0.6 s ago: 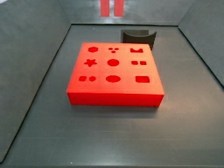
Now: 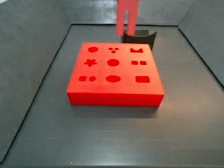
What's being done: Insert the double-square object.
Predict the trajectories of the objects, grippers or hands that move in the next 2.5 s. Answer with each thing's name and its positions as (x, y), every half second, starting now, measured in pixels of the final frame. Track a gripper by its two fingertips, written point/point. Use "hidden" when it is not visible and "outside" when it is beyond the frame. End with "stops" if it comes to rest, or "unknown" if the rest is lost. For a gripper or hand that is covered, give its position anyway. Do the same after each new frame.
red double-square peg: (127, 14) (137, 26) (141, 35) (141, 43) (141, 47) (140, 53)
robot gripper: outside (131, 28)/(152, 27) (132, 32)/(152, 32) (132, 40)/(152, 42) (132, 44)/(151, 47) (132, 49)/(150, 51)

